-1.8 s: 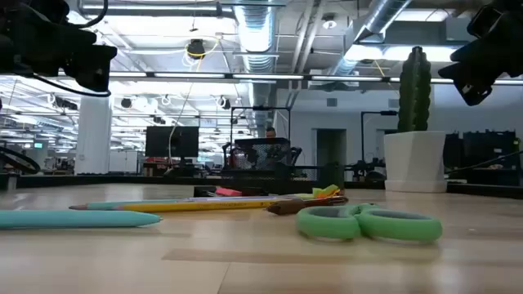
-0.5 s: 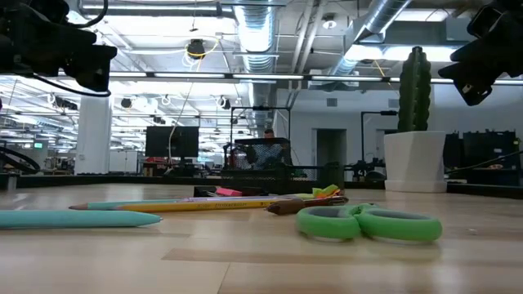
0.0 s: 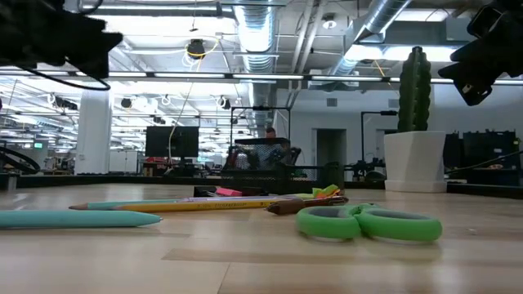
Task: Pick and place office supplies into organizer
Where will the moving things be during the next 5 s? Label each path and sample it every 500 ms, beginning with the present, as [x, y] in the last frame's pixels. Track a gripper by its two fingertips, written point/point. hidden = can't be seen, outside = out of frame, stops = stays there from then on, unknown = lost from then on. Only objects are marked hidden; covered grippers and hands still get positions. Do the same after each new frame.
multicolored sticky note pad: [315, 194] [315, 194] [315, 194] [315, 194] [315, 194] [315, 194] [314, 194] [306, 195] [310, 193] [293, 107] [309, 152]
robot's left gripper: [124, 38]/[109, 27] [135, 56]/[130, 39] [136, 42]/[132, 22] [152, 4]/outside outside outside [152, 1]/outside stops
robot's right gripper: [451, 64]/[441, 78] [453, 70]/[441, 79] [430, 23]/[423, 36] [386, 9]/[381, 20] [333, 86]/[324, 92] [326, 178]/[313, 177] [321, 190]/[309, 188] [327, 207]/[316, 205] [307, 197]/[307, 197] [285, 101]/[285, 101] [298, 149]/[298, 149]

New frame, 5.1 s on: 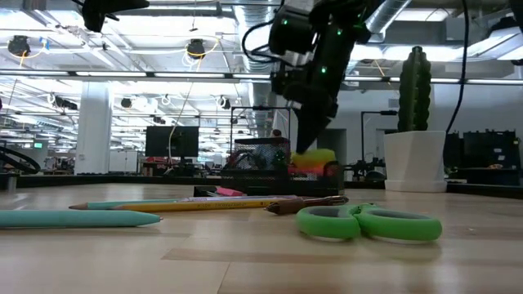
multicolored sticky note pad: [312, 161] [309, 172] [306, 183] stops
robot's left gripper: [152, 4]/outside [151, 5]/outside [152, 6]/outside [168, 36]/[166, 21] [188, 116]/[181, 108] [210, 171]/[185, 169] [222, 178]/[196, 180] [238, 175]/[220, 180] [237, 180]/[223, 179] [240, 193]/[227, 197] [234, 196]/[226, 196]
robot's right gripper: [300, 157]/[300, 157] [297, 162]/[297, 162] [294, 161]/[296, 161] [293, 154]/[303, 159] [278, 80]/[291, 98] outside/[273, 28] outside outside outside outside outside

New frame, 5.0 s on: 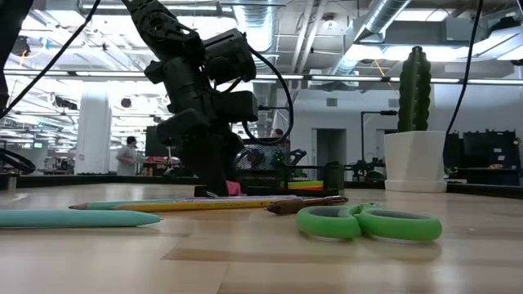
multicolored sticky note pad: [306, 185] [306, 185] [306, 185] [302, 185] [293, 185] stops
pink eraser: [231, 189] [246, 162] [247, 162] [246, 163] [243, 165] [248, 174] [251, 180] hidden hidden hidden hidden
robot's left gripper: [234, 196]/[226, 196] [248, 171]/[246, 172] [245, 164]/[244, 167] [248, 165]/[246, 171] [243, 162]/[239, 169] [253, 156]/[255, 156] [247, 162]/[259, 166] [216, 156]/[207, 148] [233, 169]/[192, 174] [224, 185]/[186, 192] [217, 199]/[185, 203]

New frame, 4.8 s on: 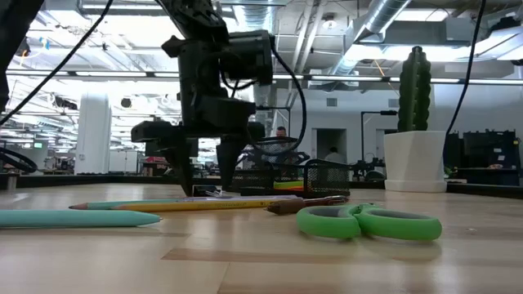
black binder clip: [206, 191] [208, 185] [217, 168] [237, 149] [241, 153] hidden hidden hidden hidden hidden hidden
robot's left gripper: [223, 190]/[189, 196] [210, 201]/[186, 204] [218, 167]/[206, 168] [246, 145]/[237, 150] [254, 150]/[243, 155] [233, 154]/[211, 154] [277, 149]/[246, 156] [267, 192]/[239, 199] [282, 178]/[258, 186] [271, 181]/[249, 187] [259, 177]/[237, 180]

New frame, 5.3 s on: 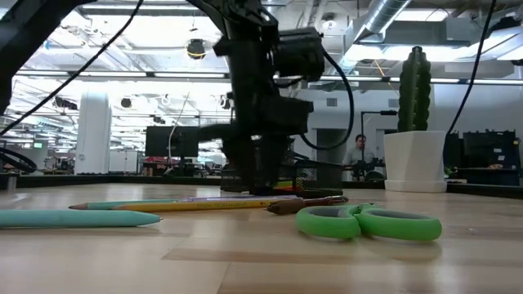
multicolored sticky note pad: [281, 185] [279, 185] [273, 185] [272, 185] [268, 185] stops
black binder clip: [261, 192] [257, 192] [248, 191] [246, 191] [246, 191] [246, 191] [246, 191] [246, 191] [247, 191] [238, 147] [237, 147]
black mesh desk organizer: [278, 170] [275, 170] [269, 170] [267, 170] stops
robot's left gripper: [271, 186]/[253, 192] [273, 190]/[256, 197] [234, 178]/[220, 180] [251, 175]/[260, 176] [240, 175]/[253, 177] [231, 184]/[251, 187] [239, 192]/[259, 195] [241, 194]/[260, 197] [243, 202]/[249, 203] [245, 143]/[245, 143] [241, 145]/[241, 145]

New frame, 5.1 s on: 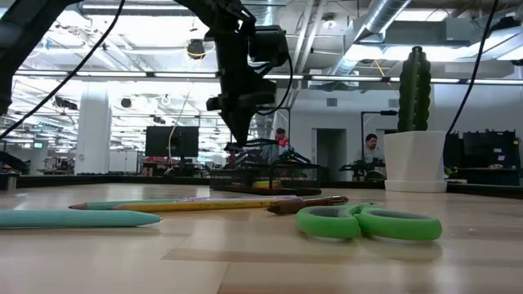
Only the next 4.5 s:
robot's left gripper: [243, 145]/[243, 145] [245, 145]/[250, 145] [245, 115]/[251, 110] [207, 56]/[207, 51] outside [183, 13]/outside [218, 67]/[222, 49] [259, 165]/[266, 153] [280, 204]/[290, 199] [282, 206]/[292, 205]

